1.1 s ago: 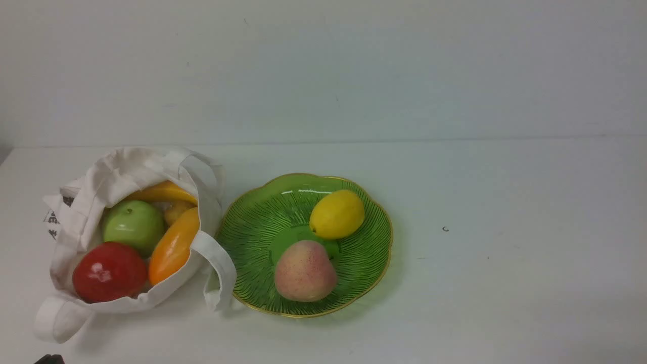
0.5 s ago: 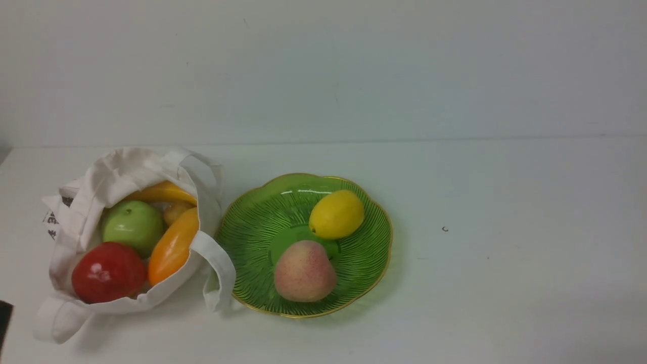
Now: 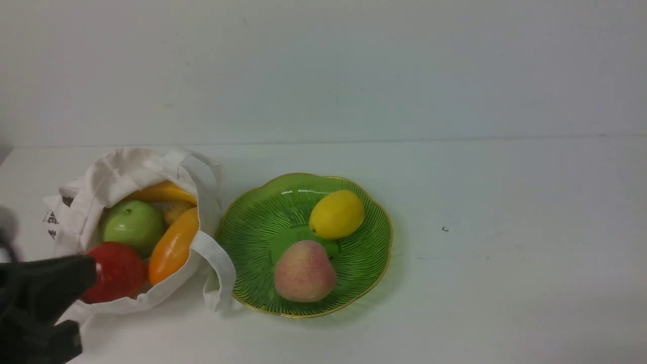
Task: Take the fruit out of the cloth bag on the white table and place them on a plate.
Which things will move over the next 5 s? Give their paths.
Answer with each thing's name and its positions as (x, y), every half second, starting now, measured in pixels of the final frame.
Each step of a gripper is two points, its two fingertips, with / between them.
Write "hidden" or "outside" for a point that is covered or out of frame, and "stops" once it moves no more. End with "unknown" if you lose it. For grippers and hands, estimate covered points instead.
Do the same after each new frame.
red apple: (109, 273) (109, 273) (109, 273) (110, 278) (149, 256) (212, 215) (263, 184) (263, 196) (263, 208) (272, 216) (268, 214)
robot's left gripper: (83, 262)/(83, 262) (62, 259)/(64, 259) (85, 225)/(100, 226) (89, 255)/(134, 260) (97, 265)/(131, 268) (149, 219)/(184, 233) (252, 153)/(286, 171) (266, 199)/(297, 213) (253, 175)/(298, 197) (145, 131)/(145, 131) (63, 241)/(63, 241)

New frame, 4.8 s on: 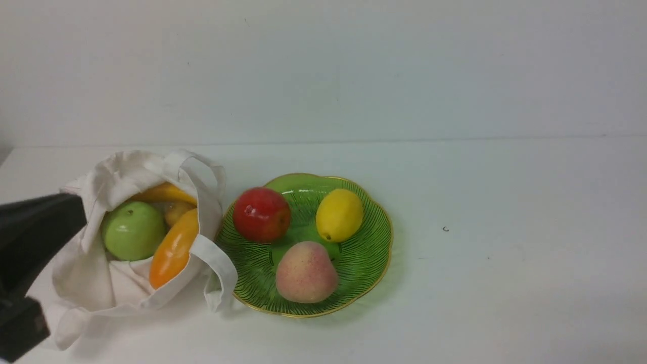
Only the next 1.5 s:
red apple: (262, 214) (278, 214) (267, 213) (276, 213)
robot's left gripper: (80, 205)/(80, 205) (55, 246)/(55, 246) (23, 336)/(23, 336) outside

